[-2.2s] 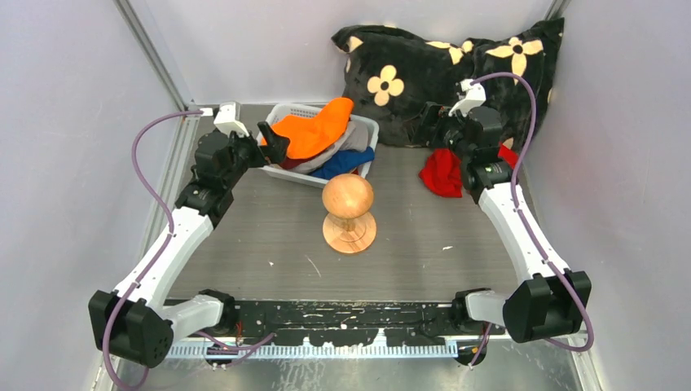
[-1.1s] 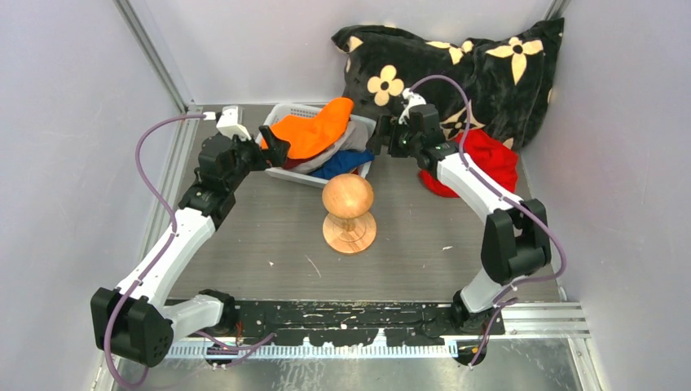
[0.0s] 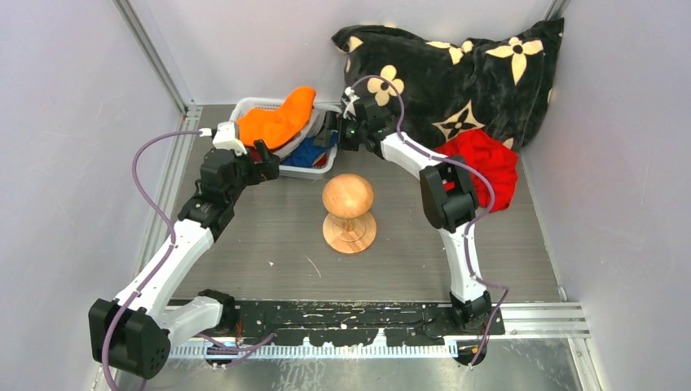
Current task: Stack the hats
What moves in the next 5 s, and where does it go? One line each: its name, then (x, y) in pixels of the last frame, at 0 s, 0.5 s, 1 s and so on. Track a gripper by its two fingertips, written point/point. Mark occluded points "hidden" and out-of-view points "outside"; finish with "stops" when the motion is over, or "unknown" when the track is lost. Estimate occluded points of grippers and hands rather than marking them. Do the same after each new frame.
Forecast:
white plastic basket: (285, 137) (269, 134) (268, 134) (267, 133) (268, 126) stops
orange bucket hat: (278, 121) (261, 119) (261, 119) (261, 118) (261, 112) (260, 106) (259, 106) (258, 105) (256, 103) (254, 101) (252, 99)
grey bucket hat: (297, 134) (284, 130) (284, 128) (287, 126) (284, 120) (281, 114) stops
maroon bucket hat: hidden hidden (240, 145) (240, 145) (242, 138) (244, 132) (244, 132) (244, 132) hidden hidden (250, 130)
blue hat: (307, 151) (299, 145) (301, 143) (301, 142) (303, 132) (304, 122) stops
wooden hat stand: (349, 213) (349, 213) (349, 213) (349, 213) (349, 213) (349, 213) (349, 213) (349, 213) (348, 211) (344, 201) (341, 188)
robot's left gripper: (248, 162)/(277, 157) (255, 176)/(282, 170) (268, 180)/(293, 174) (276, 176)/(300, 170) (278, 163)/(302, 156) (273, 157)/(294, 150) (266, 116)/(292, 111) (260, 123)/(285, 120) (256, 118)/(280, 115) (262, 116)/(272, 114) (264, 112)/(267, 111)
robot's right gripper: (311, 145)/(331, 147) (300, 139)/(318, 140) (327, 113)/(349, 111) (371, 142)/(401, 141) (385, 196)/(414, 196) (380, 230)/(409, 228) (374, 245)/(401, 242) (371, 249)/(398, 244) (364, 252)/(392, 245) (355, 241)/(382, 234) (347, 230)/(375, 224)

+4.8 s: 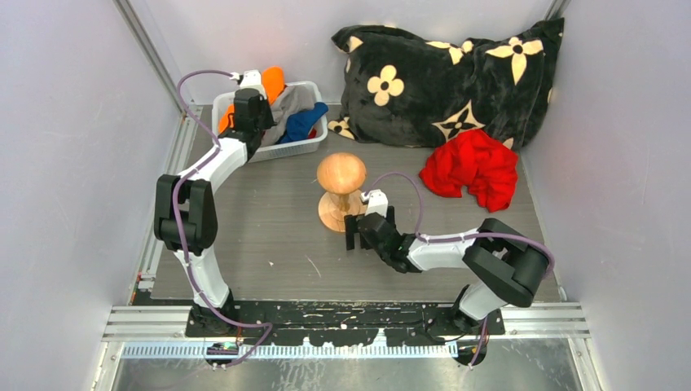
orange bucket hat: (253, 99) (252, 98) (253, 98) (252, 96) (257, 97) (258, 92) (263, 88) (300, 103) (328, 141) (339, 168) (343, 175)
maroon bucket hat: (250, 130) (250, 130) (250, 130) (250, 130) (253, 128) (251, 127) (249, 127) (249, 126) hidden (252, 119) (256, 116)
wooden hat stand: (341, 191) (341, 184) (341, 177) stops
robot's left gripper: (265, 112)/(267, 112) (261, 112)/(268, 111) (256, 111)/(267, 110) (260, 109)/(260, 109) (256, 109)/(258, 109) (256, 99)/(257, 99) (254, 38)/(254, 38) (299, 57)/(299, 56) (334, 98)/(334, 98) (331, 129)/(333, 129) (301, 114)/(322, 114)
robot's right gripper: (349, 233)/(377, 226) (346, 225)/(374, 220) (348, 219)/(376, 214) (348, 216)/(376, 212) (348, 216)/(376, 212) (359, 225)/(388, 220) (370, 196)/(403, 193) (391, 173)/(427, 172) (403, 166)/(440, 167) (399, 168)/(435, 167) (388, 163)/(424, 161)

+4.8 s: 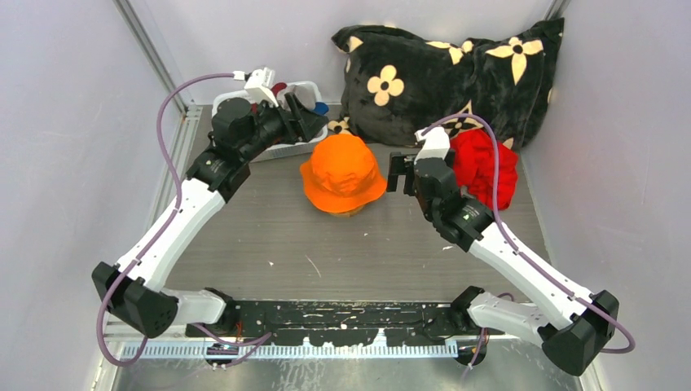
grey bucket hat: (281, 113) (281, 113) (281, 113) (283, 111) (282, 94) (282, 77) (314, 92) (334, 115) (337, 112) stops
robot's left gripper: (308, 117)/(326, 117) (276, 100)/(300, 95) (276, 120)/(296, 117) (282, 112)/(284, 112) (282, 71)/(283, 71) (277, 25)/(278, 25) (303, 54)/(304, 54) (326, 79)/(327, 79) (329, 74)/(329, 74) stops
robot's right gripper: (392, 169)/(428, 167) (376, 147)/(411, 143) (375, 148)/(410, 143) (372, 151)/(406, 146) (372, 153)/(405, 149) (378, 152)/(412, 148) (386, 150)/(420, 147) (376, 142)/(406, 139) (361, 138)/(374, 135) (352, 125)/(357, 125) (352, 115)/(351, 116)

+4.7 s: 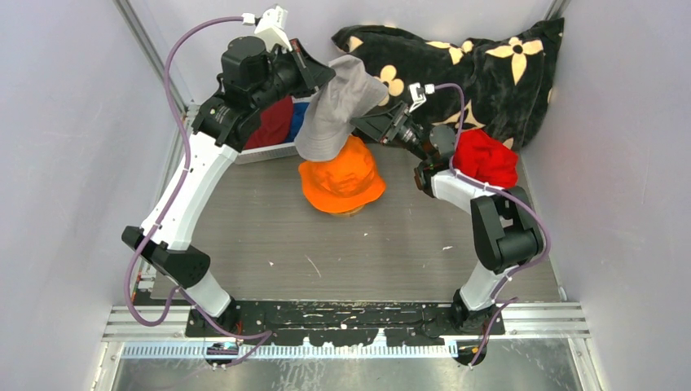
grey bucket hat: (338, 108) (337, 110) (336, 112) (328, 114) (325, 136) (336, 144) (344, 152) (348, 161) (341, 166) stops
robot's left gripper: (333, 71)/(334, 71) (328, 71)/(329, 71) (320, 75)/(321, 75) (313, 78)/(314, 78) (311, 104)/(311, 104) (327, 106)/(328, 106) (337, 125)/(338, 125) (302, 123)/(337, 126) (277, 122)/(311, 120) (265, 156)/(286, 146) (281, 151)/(292, 142)
robot's right gripper: (351, 120)/(353, 121) (353, 116)/(351, 116) (357, 122)/(354, 121) (349, 126)/(347, 126) (346, 138)/(345, 139) (356, 151)/(355, 148) (362, 173)/(365, 168) (375, 175)/(390, 173) (388, 174)/(413, 178) (396, 175)/(414, 182) (387, 181)/(397, 188)

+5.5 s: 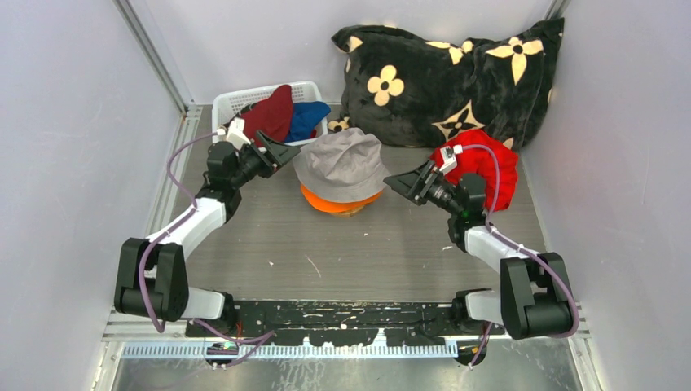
robot's left gripper: (288, 158)/(298, 148) (292, 160)/(300, 151) (295, 157)/(301, 150) (297, 155)/(297, 154) (297, 161)/(298, 161) (296, 165)/(296, 165) (291, 175)/(292, 175) (289, 178)/(291, 175) (246, 156)/(263, 146) (259, 133)/(278, 127) (272, 120)/(273, 120)
robot's right gripper: (385, 179)/(392, 185) (384, 178)/(390, 185) (384, 178)/(388, 185) (384, 177)/(388, 184) (383, 178)/(384, 184) (382, 180)/(382, 180) (380, 189)/(380, 189) (380, 190)/(382, 197) (398, 157)/(417, 163) (399, 145)/(421, 151) (397, 146)/(419, 152)

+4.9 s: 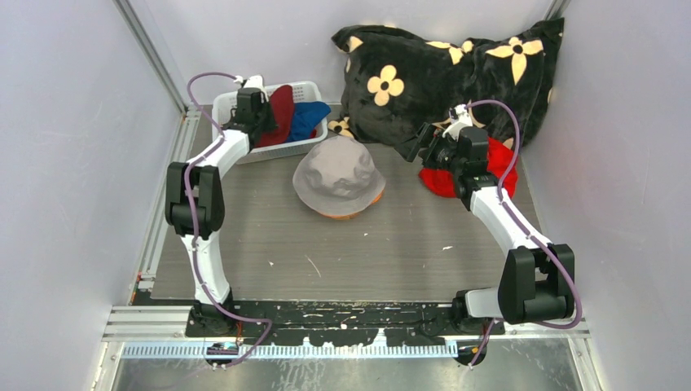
maroon bucket hat: (266, 118) (267, 97) (291, 90) (340, 103) (342, 156) (337, 159) (337, 158) (335, 165) stops
blue hat: (304, 121) (292, 124) (287, 125) (286, 125) (288, 124) stops
robot's left gripper: (272, 120)/(273, 120) (258, 69)/(259, 69) (285, 49)/(285, 48) (332, 56)/(332, 56) (340, 124)/(340, 123) (328, 113)/(329, 113) (317, 117)/(318, 117) (306, 136)/(307, 136) (309, 138)/(313, 134) (274, 159)/(287, 145) (290, 156)/(295, 144)
robot's right gripper: (397, 146)/(419, 152) (396, 145)/(417, 151) (392, 138)/(413, 141) (398, 145)/(419, 145) (402, 149)/(424, 148) (402, 155)/(424, 154) (399, 157)/(421, 157) (397, 159)/(417, 160) (389, 164)/(404, 165) (384, 178)/(394, 180) (383, 179)/(391, 182)

